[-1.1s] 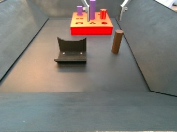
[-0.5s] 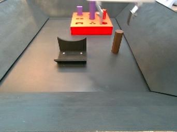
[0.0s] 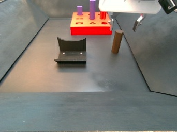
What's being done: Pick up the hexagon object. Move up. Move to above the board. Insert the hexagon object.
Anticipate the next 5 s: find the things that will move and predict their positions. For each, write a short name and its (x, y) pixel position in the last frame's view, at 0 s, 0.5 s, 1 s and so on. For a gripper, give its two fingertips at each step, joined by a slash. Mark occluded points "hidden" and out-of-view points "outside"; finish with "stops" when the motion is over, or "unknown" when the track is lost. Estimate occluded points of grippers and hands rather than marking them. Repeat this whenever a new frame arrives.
brown hexagonal peg: (117, 42) (119, 42) (121, 42) (122, 41) (121, 40) (122, 38) (124, 26) (128, 13) (132, 1) hidden hidden
gripper: (112, 30)/(132, 31) (111, 35)/(129, 36) (113, 40)/(131, 39) (117, 38)/(126, 38) (117, 38)/(125, 37) (117, 36)/(126, 36) (119, 24)/(128, 24) (123, 8)/(132, 10) outside outside outside

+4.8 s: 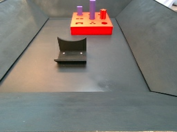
brown hexagonal peg: hidden hidden hidden hidden (110, 0) (111, 0) (108, 4) (105, 10) (105, 14) (106, 18) (106, 21)
gripper: outside outside outside outside outside outside (104, 0)/(111, 0) (101, 7)/(107, 7) (100, 10)/(107, 10) (103, 15)/(110, 14) (103, 19)/(109, 18)

